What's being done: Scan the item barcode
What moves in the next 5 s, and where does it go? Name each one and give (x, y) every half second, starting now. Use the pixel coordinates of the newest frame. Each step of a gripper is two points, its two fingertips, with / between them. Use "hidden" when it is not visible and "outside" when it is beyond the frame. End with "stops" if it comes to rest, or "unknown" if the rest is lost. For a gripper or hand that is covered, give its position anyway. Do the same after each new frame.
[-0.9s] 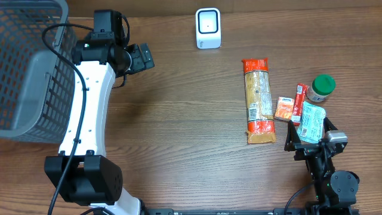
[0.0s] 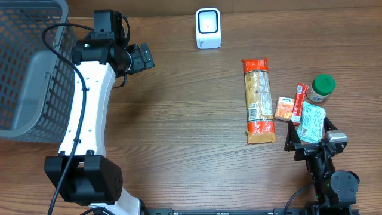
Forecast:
robot's left gripper: (121, 71)/(149, 60) (121, 71)/(150, 60) (103, 63)/(139, 51) (97, 112)/(133, 103) (86, 111)/(123, 111) (100, 117)/(133, 118) (110, 123)/(139, 119) (117, 127)/(147, 126) stops

